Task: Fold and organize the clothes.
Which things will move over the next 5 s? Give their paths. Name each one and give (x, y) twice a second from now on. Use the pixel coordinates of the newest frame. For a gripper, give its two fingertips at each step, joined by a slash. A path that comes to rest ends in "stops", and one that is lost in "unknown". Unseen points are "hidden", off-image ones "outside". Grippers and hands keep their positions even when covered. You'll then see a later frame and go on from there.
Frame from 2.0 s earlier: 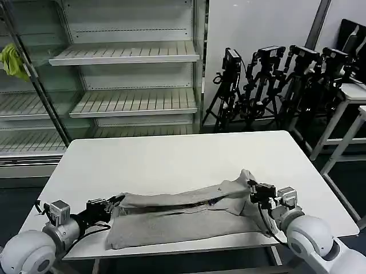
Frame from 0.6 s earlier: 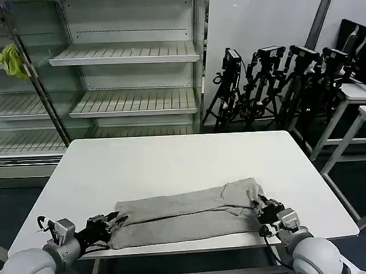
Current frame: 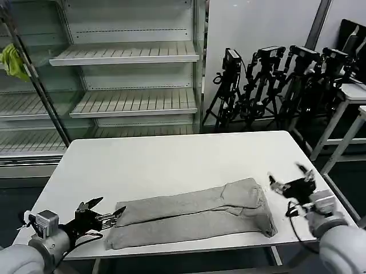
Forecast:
gray shirt: (194, 216) (194, 216) (194, 216) (194, 216) (190, 215) (167, 213) (129, 211) (132, 211) (149, 211) (153, 212) (155, 211)
robot's left gripper: (104, 197)/(124, 204) (110, 211)/(129, 214) (115, 217)/(133, 219) (127, 223)/(128, 223) (127, 221)/(128, 221) (100, 212)/(101, 212) (54, 200)/(55, 200) (81, 189)/(82, 189) (123, 196)/(124, 197) (144, 196)/(145, 197) (155, 189)/(156, 190)
robot's right gripper: (274, 168)/(298, 159) (296, 139)/(327, 133) (297, 137)/(330, 131) (299, 139)/(332, 134) (299, 139)/(333, 135) (292, 135)/(324, 131) (280, 137)/(311, 133) (283, 138)/(313, 133) (307, 133)/(340, 126) (317, 142)/(353, 137) (322, 152)/(359, 147)

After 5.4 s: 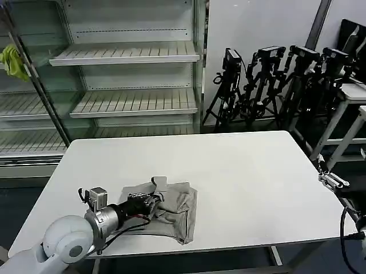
gray shirt: (157, 211) (157, 211) (157, 211) (157, 211) (157, 211) (157, 211) (157, 211) (157, 211) (157, 211) (152, 211) (129, 204)
robot's left gripper: (163, 190)/(164, 191) (159, 184)/(176, 192) (161, 181)/(178, 188) (130, 176)/(148, 182) (112, 193)/(130, 198) (112, 205)/(130, 210) (111, 205)/(129, 209) (122, 207)/(124, 208) (124, 207)/(125, 207) (122, 206)/(123, 206) (103, 196)/(104, 196)
robot's right gripper: (324, 154)/(361, 150) (324, 156)/(361, 151) (319, 154)/(356, 149) (310, 149)/(344, 143) (304, 140)/(337, 133) (303, 139)/(336, 132) (302, 141)/(335, 134) (301, 141)/(334, 135) (300, 142)/(333, 135) (300, 142)/(334, 135) (298, 140)/(330, 133)

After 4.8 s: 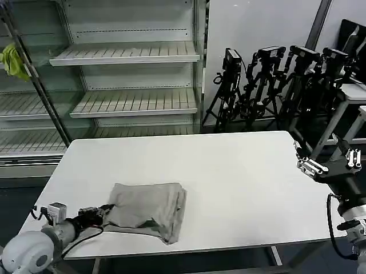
gray shirt: (145, 210) (105, 196) (68, 177) (67, 171) (93, 182) (121, 192) (130, 197) stops
robot's left gripper: (114, 203)/(115, 203) (78, 180)/(79, 180) (31, 151)/(33, 151) (45, 142)/(47, 142) (101, 158)/(103, 159) (132, 169)/(134, 170) (144, 163)/(162, 168) (130, 151)/(149, 157) (80, 144)/(103, 150) (49, 156)/(75, 162) (36, 169)/(65, 174)
robot's right gripper: (299, 141)/(332, 134) (292, 137)/(324, 130) (288, 136)/(319, 129) (295, 137)/(328, 131) (301, 146)/(335, 140) (304, 154)/(338, 149) (304, 160)/(338, 155) (282, 165)/(312, 160) (223, 190)/(245, 183) (180, 201)/(200, 195) (155, 201)/(174, 199)

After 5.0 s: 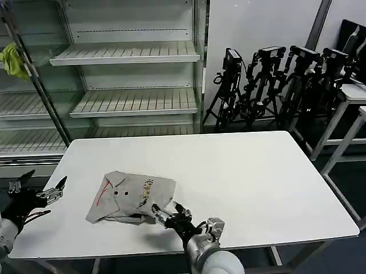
gray shirt: (131, 197) (131, 197) (131, 197) (136, 199) (144, 202) (161, 207) (178, 210) (183, 211) stops
robot's left gripper: (36, 169)/(65, 174) (31, 174)/(60, 178) (31, 175)/(59, 178) (30, 176)/(59, 179) (30, 174)/(59, 176) (39, 170)/(67, 173) (50, 167)/(76, 170) (53, 166)/(79, 170) (61, 166)/(86, 169) (77, 156)/(101, 159) (80, 138)/(105, 142)
robot's right gripper: (155, 201)/(174, 199) (149, 199)/(167, 202) (148, 201)/(164, 205) (157, 206)/(157, 206) (168, 207)/(168, 207) (197, 211)/(197, 211) (220, 211)/(220, 211) (213, 214)/(232, 215) (223, 213)/(244, 212) (260, 181)/(285, 178) (295, 145)/(329, 140)

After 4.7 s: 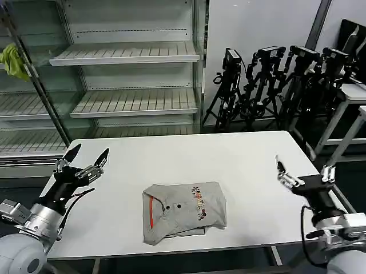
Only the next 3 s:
robot's left gripper: (81, 148)/(105, 151) (81, 135)/(105, 139) (74, 131)/(100, 135) (73, 132)/(99, 136) (72, 132)/(98, 136) (73, 132)/(99, 136) (72, 129)/(98, 133)
robot's right gripper: (275, 161)/(303, 156) (305, 141)/(341, 136) (307, 135)/(346, 127) (298, 138)/(334, 131) (294, 140)/(329, 133) (291, 141)/(326, 134) (288, 143)/(322, 136)

